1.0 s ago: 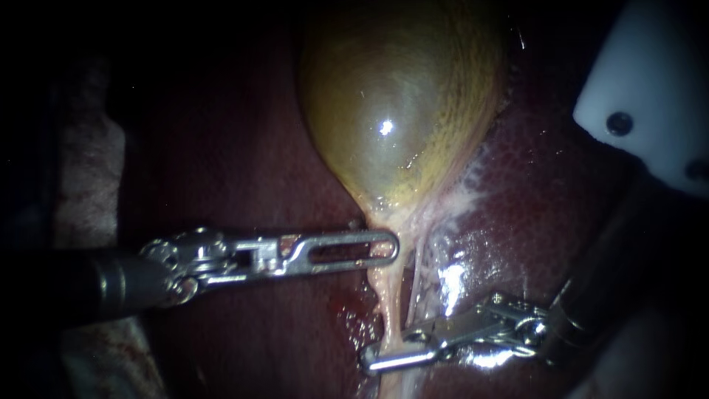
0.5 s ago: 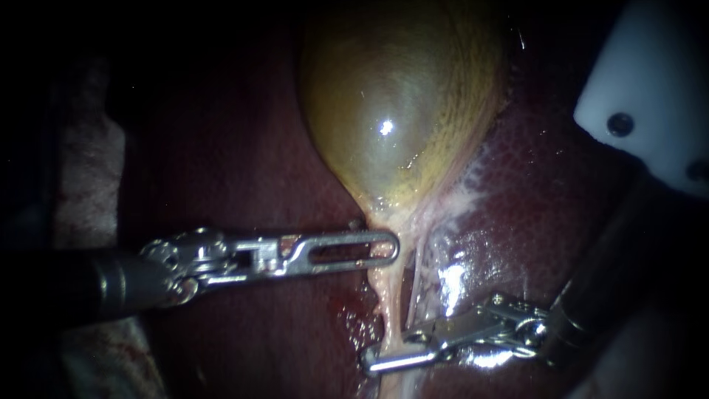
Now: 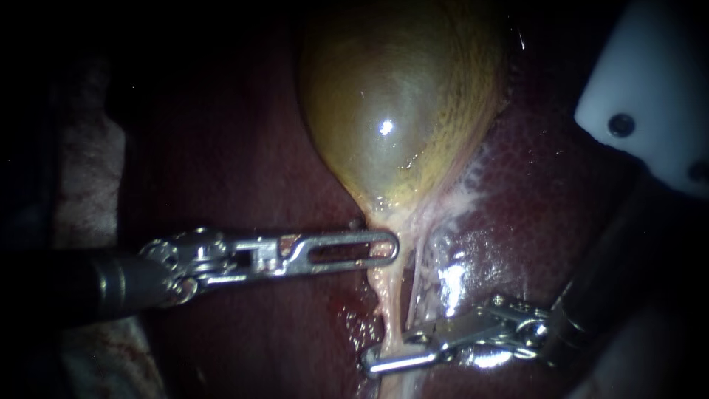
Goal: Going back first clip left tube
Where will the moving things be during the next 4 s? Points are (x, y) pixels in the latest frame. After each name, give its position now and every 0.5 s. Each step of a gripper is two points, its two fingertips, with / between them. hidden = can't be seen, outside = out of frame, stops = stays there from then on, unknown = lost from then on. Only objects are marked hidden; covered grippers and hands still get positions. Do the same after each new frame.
right gripper: (366, 355)/(369, 369) (371, 349)/(376, 376) (379, 331)/(385, 375) (385, 304)/(389, 355) (396, 281)/(399, 338) (429, 273)/(433, 330) (463, 265)/(468, 322) (478, 261)/(483, 317) (480, 259)/(484, 316)

